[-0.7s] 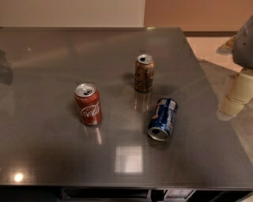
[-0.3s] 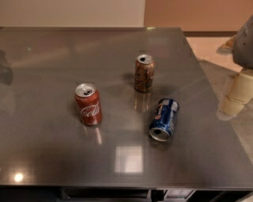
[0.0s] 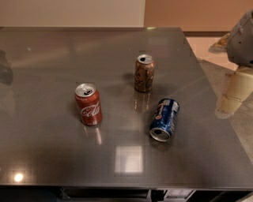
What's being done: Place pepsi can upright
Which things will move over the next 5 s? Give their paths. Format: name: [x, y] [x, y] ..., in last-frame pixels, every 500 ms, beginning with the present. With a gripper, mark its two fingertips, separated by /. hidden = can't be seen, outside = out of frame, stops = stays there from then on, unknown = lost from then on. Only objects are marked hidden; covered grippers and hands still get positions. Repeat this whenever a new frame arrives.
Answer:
blue pepsi can: [164, 120] [163, 119] [163, 119] [164, 120] [163, 120] [163, 119] [164, 120] [163, 120] [166, 115] [172, 109] [182, 102]
robot gripper: [209, 50]/[220, 116] [184, 50]/[213, 115] [164, 57]/[211, 119] [150, 71]/[210, 125] [139, 91]/[204, 132] [132, 109]/[199, 139] [128, 121]/[197, 144] [141, 128]/[181, 141] [147, 124]/[176, 136] [152, 114]/[178, 129] [161, 97]/[180, 118]

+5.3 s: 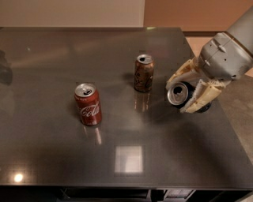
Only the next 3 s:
blue pepsi can: [189, 97] [188, 100] [183, 107] [181, 115] [178, 123] [177, 128] [177, 128]
robot gripper: [167, 86]/[182, 111] [169, 82]/[179, 108] [168, 85]/[175, 111] [168, 93]/[176, 119] [168, 101]/[177, 127] [167, 107]/[178, 133] [167, 107]/[178, 134]

